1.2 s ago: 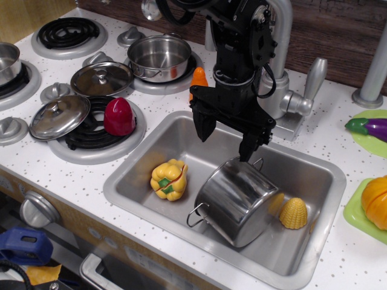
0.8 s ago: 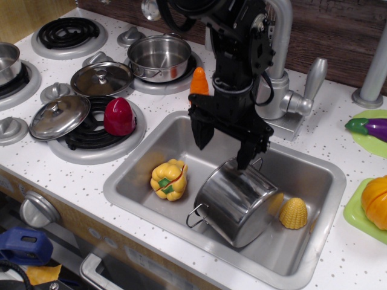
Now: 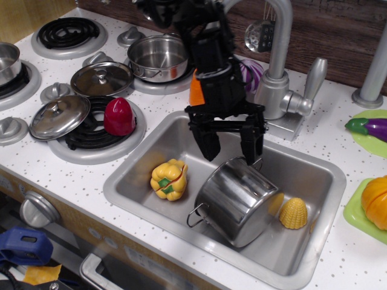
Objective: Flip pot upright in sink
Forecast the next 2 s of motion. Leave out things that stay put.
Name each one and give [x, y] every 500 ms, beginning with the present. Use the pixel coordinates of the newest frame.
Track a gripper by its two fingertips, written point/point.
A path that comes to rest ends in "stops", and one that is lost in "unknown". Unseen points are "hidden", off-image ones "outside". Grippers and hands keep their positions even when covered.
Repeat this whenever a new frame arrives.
tall steel pot: [238, 202] [238, 205] [245, 211] [222, 204] [211, 201]
black gripper: [210, 159]/[250, 164] [215, 174]/[251, 177] [234, 185]/[259, 191] [240, 193]/[252, 199] [239, 202]/[252, 208]

